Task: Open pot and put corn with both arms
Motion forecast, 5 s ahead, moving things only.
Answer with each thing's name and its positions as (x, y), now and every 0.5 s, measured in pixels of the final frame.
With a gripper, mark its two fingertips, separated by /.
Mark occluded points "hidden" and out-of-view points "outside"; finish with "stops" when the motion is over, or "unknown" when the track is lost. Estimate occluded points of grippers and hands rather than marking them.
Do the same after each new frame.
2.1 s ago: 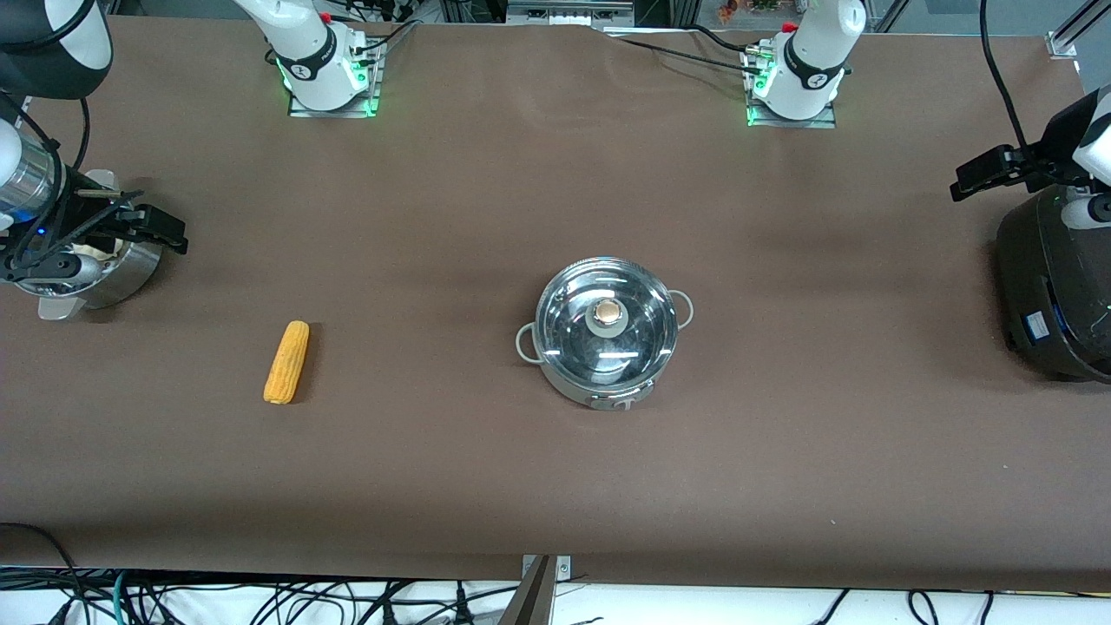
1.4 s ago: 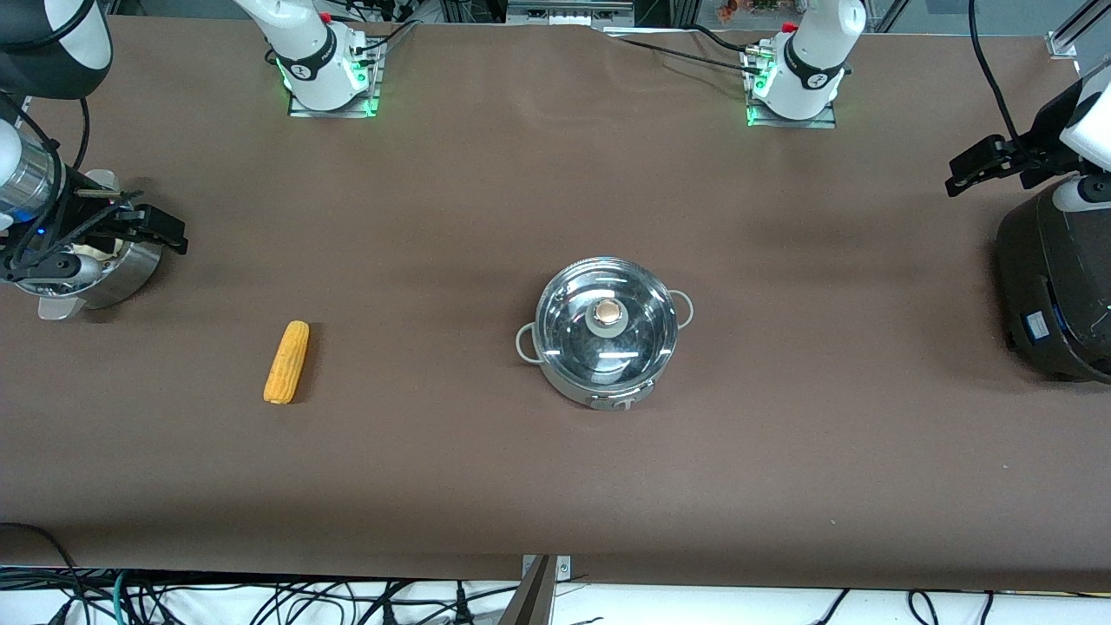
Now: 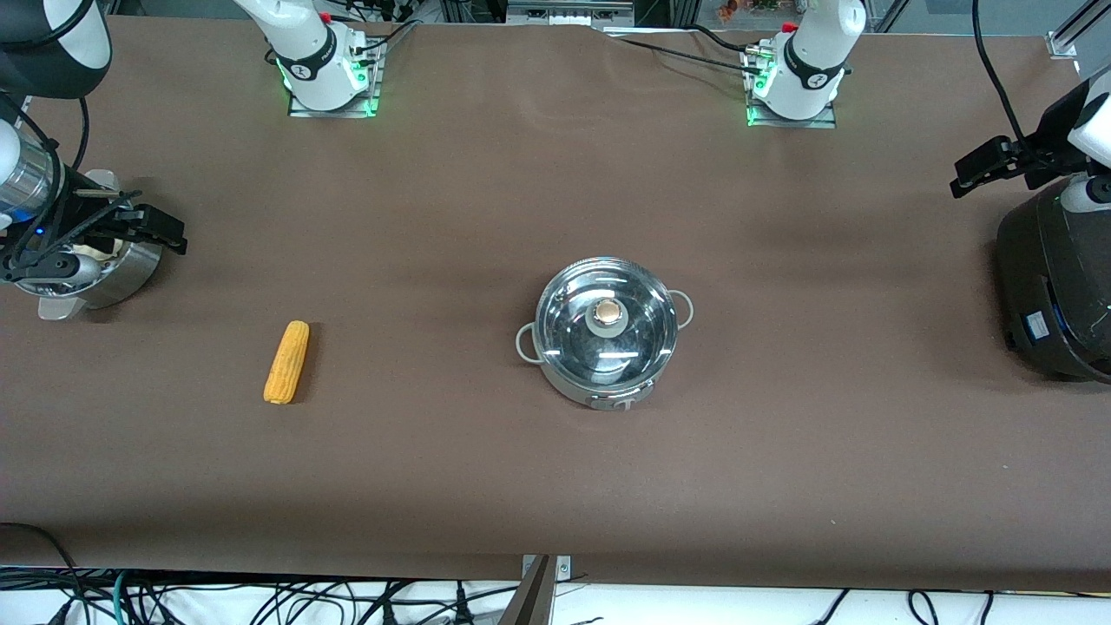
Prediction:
robot's left gripper: (955, 190)/(1025, 183) (961, 191)/(1030, 182) (961, 191)/(1030, 182) (963, 191)/(1032, 182) (962, 191)/(1031, 183) (961, 192)/(1030, 183) (960, 192)/(1029, 183) (954, 198)/(1022, 190) (911, 204)/(976, 204) (763, 240)/(821, 231) (670, 270)/(724, 255)
robot's right gripper: (114, 247)/(181, 248) (114, 248)/(180, 249) (112, 248)/(179, 249) (117, 257)/(182, 259) (152, 301)/(211, 301) (227, 351)/(277, 350) (256, 365)/(302, 364) (268, 364)/(312, 364) (279, 363)/(304, 363) (281, 364)/(301, 364) (269, 375)/(284, 375)

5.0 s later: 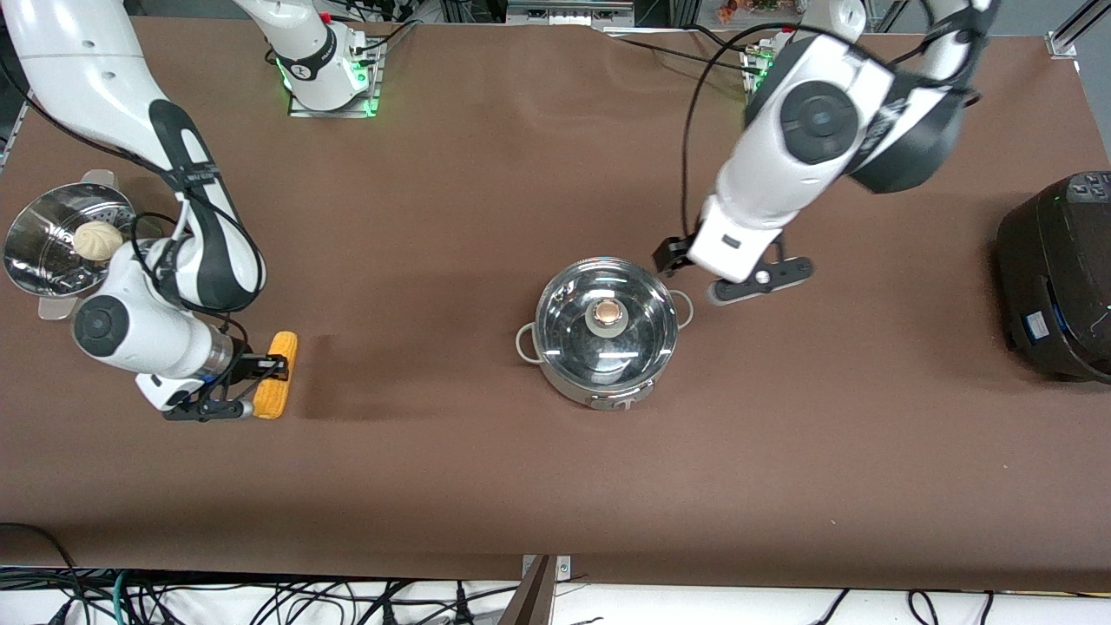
yellow corn cob: (274, 375) (215, 356) (184, 339) (204, 334) (237, 330) (250, 328) (254, 327) (268, 323) (283, 320) (365, 316) (520, 324)
glass pot lid with knob: (606, 321) (606, 321) (606, 321) (606, 321) (606, 321) (606, 321) (606, 321) (630, 322) (660, 323) (743, 330) (862, 339)
robot's left gripper: (667, 271)/(722, 256) (597, 285)/(648, 270) (582, 300)/(631, 285) (580, 308)/(625, 294) (581, 311)/(624, 298) (585, 314)/(623, 303) (589, 315)/(618, 306) (590, 315)/(616, 307) (610, 305)/(637, 296) (722, 315)/(753, 307) (862, 328)/(891, 326)
robot's right gripper: (268, 376)/(283, 375) (209, 358)/(225, 358) (171, 338)/(188, 337) (195, 338)/(211, 336) (233, 334)/(249, 330) (246, 331)/(262, 327) (249, 331)/(264, 327) (255, 330)/(271, 325) (257, 329)/(273, 325) (358, 317)/(374, 315) (516, 326)/(531, 326)

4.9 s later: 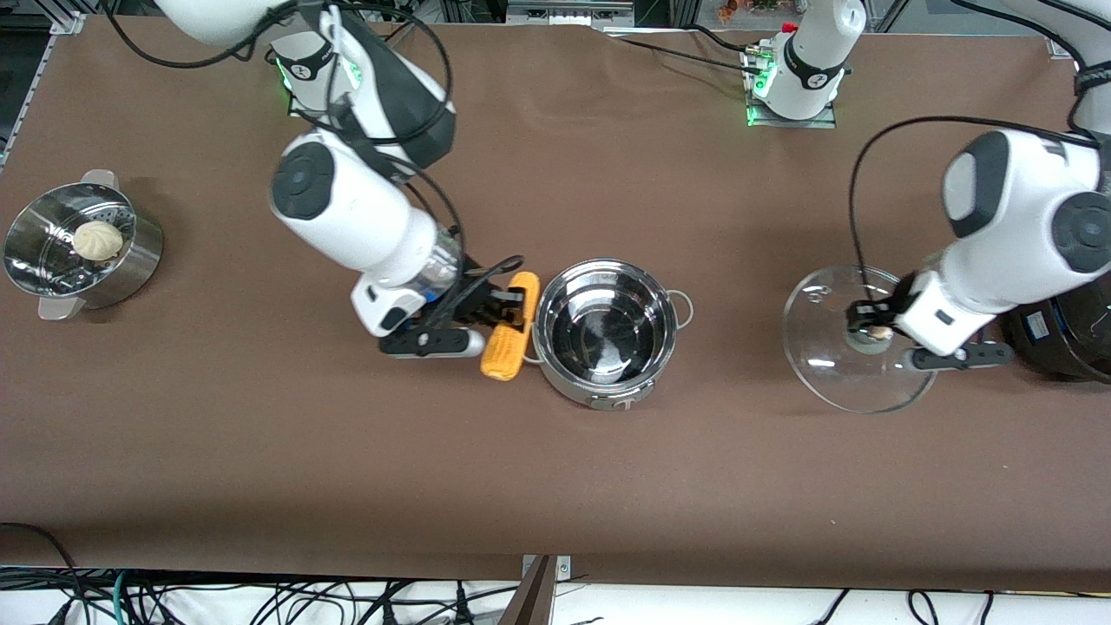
yellow corn cob: (510, 325) (593, 316) (610, 316) (609, 326) (603, 340) stops
robot's left gripper: (849, 325)/(878, 323) (866, 333)/(892, 333) (863, 323)/(886, 323) (864, 323)/(887, 324) (855, 317)/(898, 319) (882, 300)/(927, 303) (943, 259)/(998, 263) (1009, 208)/(1075, 210) (1022, 180)/(1094, 185) (974, 189)/(1045, 187) (975, 197)/(1045, 193)
robot's right gripper: (504, 328)/(519, 327) (587, 318)/(602, 317) (606, 319)/(619, 318) (606, 327)/(619, 326) (584, 334)/(621, 332) (546, 325)/(596, 323) (327, 301)/(386, 298) (154, 276)/(217, 278) (73, 224)/(141, 237) (83, 201)/(153, 203) (89, 215)/(157, 211)

